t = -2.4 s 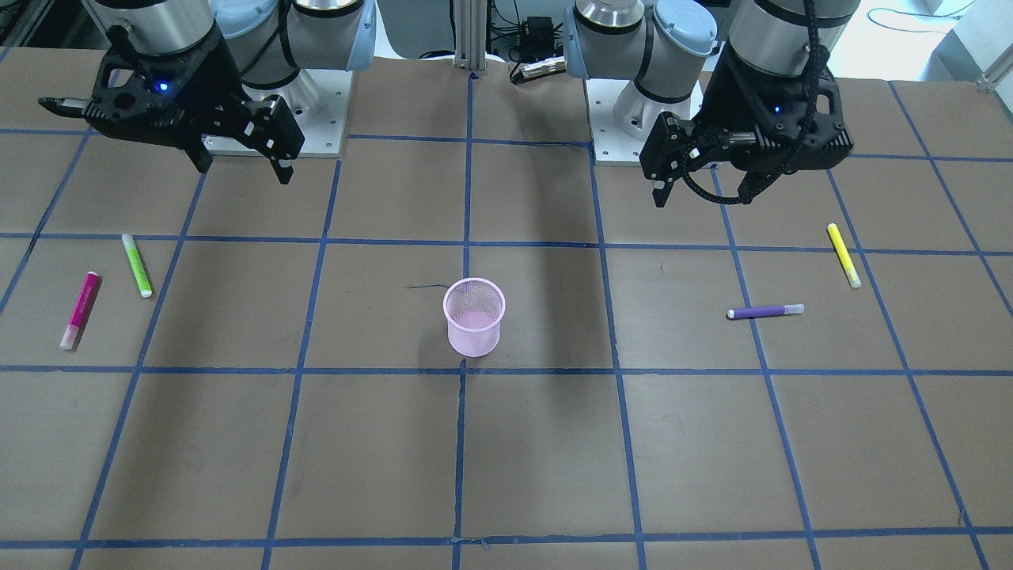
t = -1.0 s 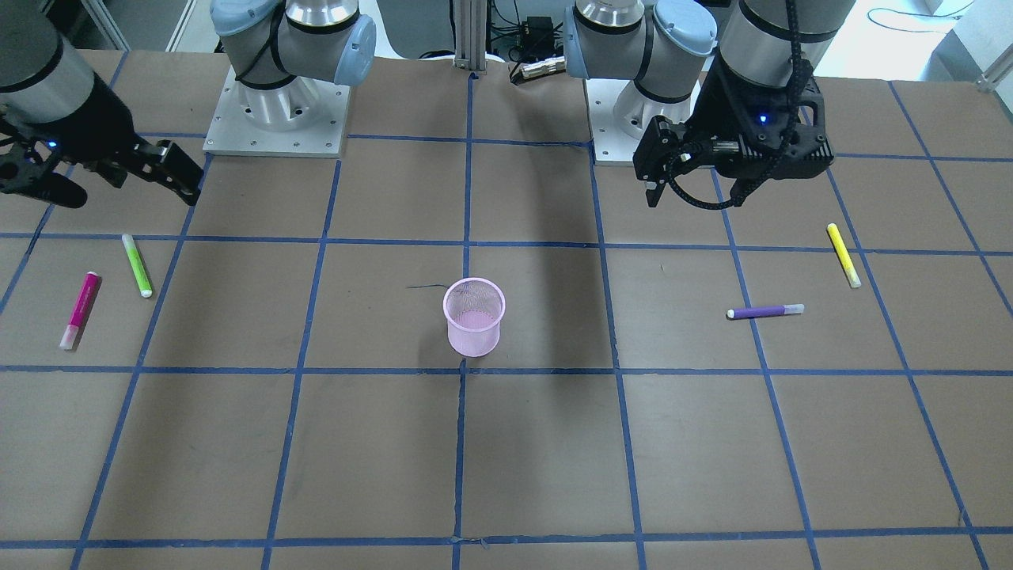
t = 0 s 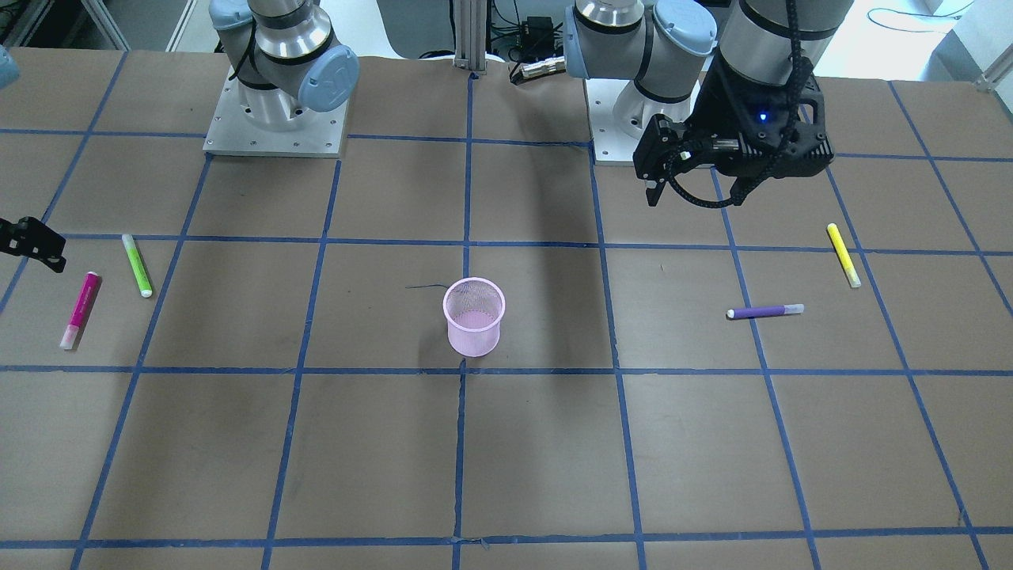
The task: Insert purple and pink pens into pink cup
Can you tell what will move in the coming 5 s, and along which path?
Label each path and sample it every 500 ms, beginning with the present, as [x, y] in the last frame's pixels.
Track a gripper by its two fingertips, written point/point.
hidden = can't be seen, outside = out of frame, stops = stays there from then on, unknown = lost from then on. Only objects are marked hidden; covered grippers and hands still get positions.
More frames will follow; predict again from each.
pink pen: [81, 310] [81, 310] [81, 310] [81, 310] [67, 308] [53, 306] [66, 304] [196, 307] [325, 310] [421, 292] [476, 273]
robot's left gripper: [730, 202]/[653, 202] [731, 202]/[654, 202] [731, 201]/[654, 202] [731, 201]/[654, 202] [730, 201]/[653, 202] [752, 222]/[679, 223] [781, 271]/[714, 255] [773, 279]/[712, 260] [783, 291]/[737, 266] [781, 298]/[731, 269] [778, 311]/[729, 282]
robot's right gripper: [61, 264]/outside [80, 287]/[21, 281] [87, 297]/[32, 290] [97, 297]/[49, 290] [99, 292]/[62, 287] [84, 289]/[74, 288] [56, 278]/[46, 277] [144, 296]/[135, 293] [340, 297]/[332, 292] [455, 268]/[449, 262] [499, 252]/[494, 245]

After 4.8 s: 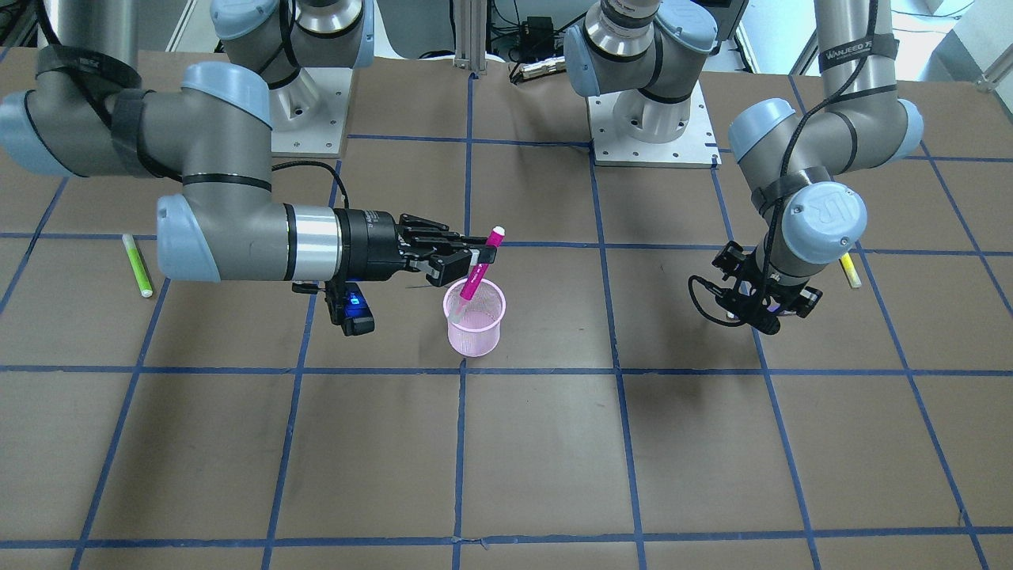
pink pen: [476, 274] [476, 270] [476, 266] [477, 265] [479, 265] [481, 267] [478, 307] [476, 321] stops
robot's left gripper: [778, 306]/[729, 277] [772, 319]/[726, 289] [763, 328]/[719, 298] [762, 329]/[718, 299] [769, 328]/[724, 298] [772, 327]/[727, 298] [764, 325]/[731, 304] [764, 327]/[735, 309] [756, 324]/[747, 318] [763, 328]/[754, 323] [747, 342]/[737, 336]
robot's right gripper: [494, 253]/[488, 247] [495, 248]/[490, 242] [486, 243]/[480, 238] [496, 239]/[490, 233] [500, 239]/[495, 233] [501, 241]/[495, 234] [506, 250]/[486, 228] [473, 274]/[443, 246] [370, 311]/[323, 274] [283, 298]/[221, 262] [269, 270]/[192, 249]

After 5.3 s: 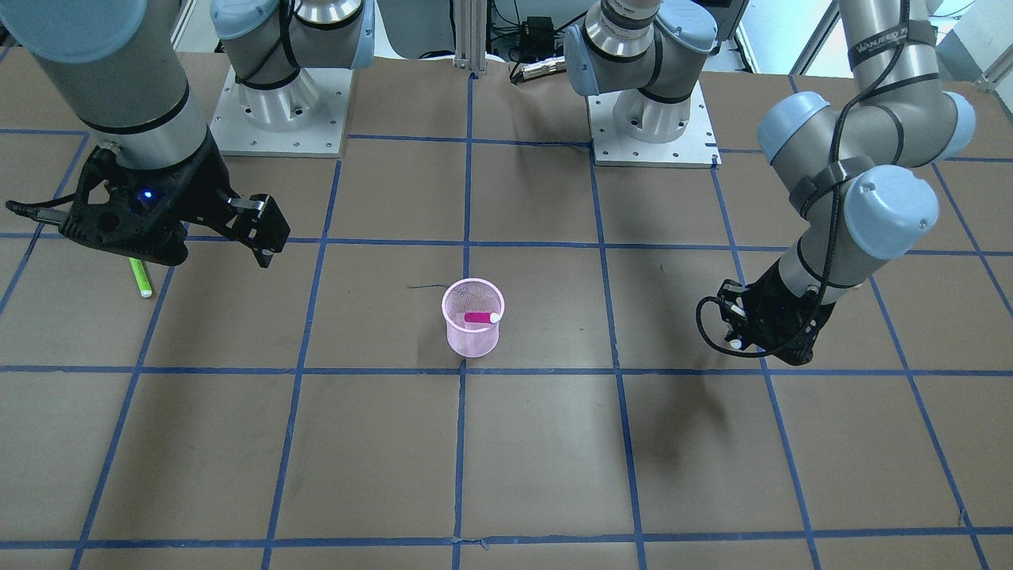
purple pen: hidden hidden [488, 307] [482, 307] [476, 307] [471, 311] [467, 315] stops
robot's left gripper: [715, 343]/[704, 337] [595, 333]/[583, 326] [493, 334]/[480, 327] [472, 319]/[461, 313] [472, 325]/[460, 319] [469, 325]/[458, 319] [478, 328]/[452, 315] [513, 332]/[457, 305] [637, 288]/[566, 265] [700, 212]/[623, 196] [708, 218]/[629, 201]
robot's right gripper: [264, 256]/[184, 239] [272, 246]/[192, 234] [286, 244]/[207, 234] [288, 243]/[209, 233] [292, 236]/[216, 226] [294, 234]/[218, 225] [293, 239]/[217, 229] [293, 240]/[217, 230] [290, 236]/[213, 226] [285, 228]/[208, 218] [288, 216]/[210, 207]

